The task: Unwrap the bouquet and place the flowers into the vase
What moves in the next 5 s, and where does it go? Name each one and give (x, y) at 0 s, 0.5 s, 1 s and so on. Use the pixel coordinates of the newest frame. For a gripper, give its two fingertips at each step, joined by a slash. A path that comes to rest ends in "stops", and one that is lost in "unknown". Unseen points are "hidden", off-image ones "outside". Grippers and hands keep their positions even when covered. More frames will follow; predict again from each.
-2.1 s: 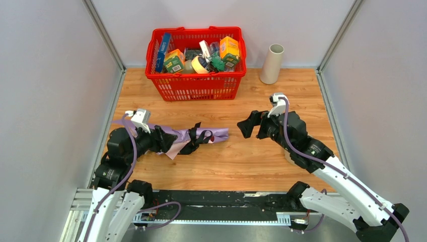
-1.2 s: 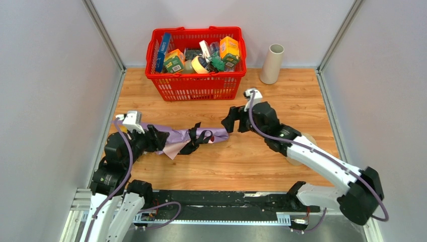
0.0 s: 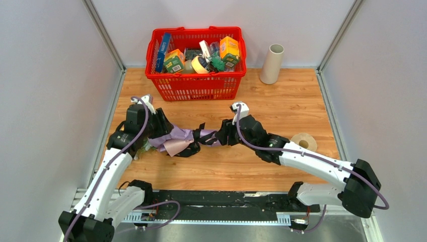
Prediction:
black ribbon: (196, 141) (198, 142) (199, 142) (199, 142) (199, 142) (198, 143) (193, 146) (192, 151) (193, 145) (200, 138) (206, 136)
robot's left gripper: (163, 129)/(172, 126) (156, 130)/(166, 127) (151, 139)/(162, 136) (146, 141)/(158, 138) (149, 142)/(160, 138) (159, 140)/(168, 137) (166, 139)/(174, 136) (170, 144)/(176, 141) stops
robot's right gripper: (215, 136)/(223, 133) (189, 160)/(198, 157) (186, 155)/(193, 154) (189, 151)/(194, 151) (195, 150)/(195, 150) (190, 143)/(190, 143) (190, 140)/(190, 140) (194, 138)/(194, 138) (196, 128)/(196, 128) (215, 103)/(215, 103) (259, 72)/(259, 72)

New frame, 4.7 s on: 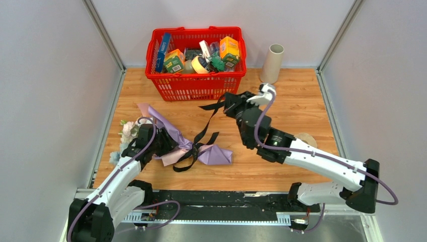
bouquet in purple wrapping: (164, 138) (165, 137) (165, 137) (165, 137) (165, 137) (183, 131) (201, 127) (203, 133) stops
black ribbon: (202, 136) (209, 136) (213, 138) (216, 141) (217, 142) (220, 136) (223, 132) (227, 141) stops
robot's left gripper: (170, 148)/(177, 144) (171, 145)/(177, 141) (169, 132)/(176, 129) (171, 145)/(178, 142) (172, 147)/(179, 144) (172, 149)/(179, 145) (171, 148)/(179, 145) (166, 138)/(174, 135) (184, 133)/(193, 132) (193, 139)/(203, 138) (193, 139)/(200, 139)
robot's right gripper: (227, 93)/(227, 93) (264, 72)/(264, 72) (233, 107)/(244, 108) (195, 151)/(204, 147) (192, 151)/(202, 147) (202, 144)/(202, 144) (220, 119)/(220, 119) (223, 141)/(224, 141) (228, 139)/(236, 140) (227, 143)/(238, 143) (225, 145)/(235, 144)

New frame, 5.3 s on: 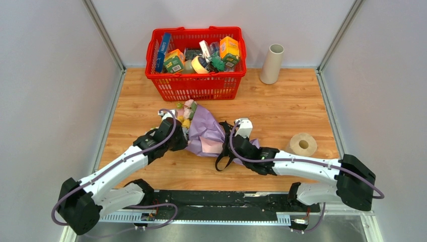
bouquet in purple wrapping: (204, 134) (204, 134) (204, 134) (203, 134) (197, 134) (190, 134) (182, 134) stops
black ribbon: (228, 143) (228, 143) (230, 144) (229, 143) (225, 141) (222, 138) (218, 134) stops
robot's left gripper: (186, 142)/(186, 142) (182, 143)/(192, 141) (192, 140)/(202, 140) (192, 139)/(200, 139) (190, 141)/(190, 141) (177, 149)/(177, 149) (176, 150)/(176, 150) (179, 149)/(179, 149) (179, 149)/(179, 149) (178, 149)/(178, 149) (175, 151)/(175, 151)
robot's right gripper: (223, 146)/(233, 145) (222, 146)/(233, 144) (234, 140)/(247, 140) (233, 145)/(244, 144) (230, 146)/(235, 146) (220, 136)/(221, 136) (223, 125)/(228, 125) (218, 147)/(225, 144) (211, 154)/(218, 150) (211, 147)/(213, 146) (218, 137)/(218, 137)

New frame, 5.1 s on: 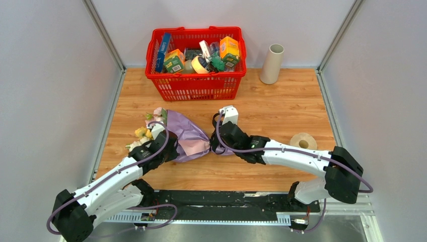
black ribbon: (220, 132) (228, 120) (232, 115) (228, 118) (233, 118) (237, 118) stops
robot's left gripper: (175, 151)/(175, 151) (174, 152)/(174, 152) (173, 152)/(173, 152) (170, 153)/(176, 151) (182, 130)/(189, 128) (189, 150)/(194, 149) (189, 150)/(194, 149) (188, 151)/(193, 150) (186, 153)/(191, 152) stops
robot's right gripper: (220, 134)/(220, 134) (246, 102)/(246, 102) (264, 86)/(264, 86) (260, 97)/(270, 101) (228, 129)/(236, 129) (214, 135)/(223, 138) (204, 141)/(213, 143) (205, 137)/(207, 138) (204, 136)/(204, 136) (197, 140)/(197, 140) (203, 147)/(207, 145)

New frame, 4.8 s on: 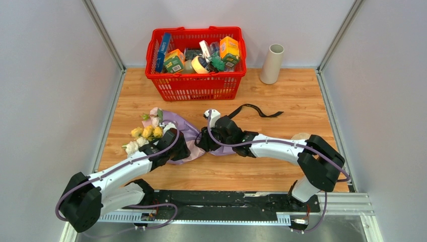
black ribbon: (236, 120) (236, 120) (236, 120) (236, 120) (237, 120) (236, 123) (228, 124) (242, 113) (260, 98) (271, 95) (277, 99)
robot's left gripper: (184, 153)/(189, 152) (183, 153)/(188, 152) (183, 154)/(189, 152) (182, 154)/(188, 153) (181, 156)/(186, 154) (180, 156)/(186, 154) (179, 156)/(185, 154) (178, 156)/(184, 154) (176, 157)/(182, 155) (177, 137)/(185, 135) (173, 135)/(182, 134)
robot's right gripper: (199, 145)/(203, 143) (204, 147)/(208, 146) (204, 145)/(207, 144) (208, 143)/(208, 143) (211, 138)/(211, 138) (215, 129)/(215, 129) (229, 108)/(229, 108) (261, 67)/(261, 67) (305, 30)/(305, 30) (307, 13)/(307, 13) outside

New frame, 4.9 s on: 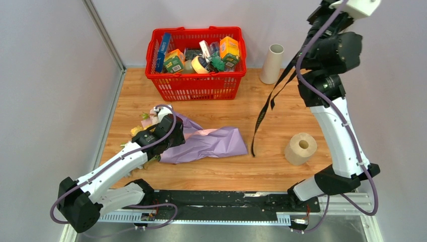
black ribbon: (277, 94) (277, 116) (273, 120) (272, 120) (274, 117) (278, 111) (288, 96) (290, 90) (287, 94) (291, 92) (295, 91)
robot's left gripper: (174, 138)/(183, 137) (171, 129)/(181, 128) (169, 137)/(182, 138) (162, 135)/(176, 136) stops
robot's right gripper: outside (283, 72)/(283, 72) (276, 108)/(283, 112) (273, 111)/(285, 123) (273, 112)/(280, 121) (294, 102)/(294, 102) (314, 62)/(314, 62) (318, 52)/(318, 52) (285, 89)/(292, 97) (295, 94)/(300, 98) (303, 89)/(310, 94)

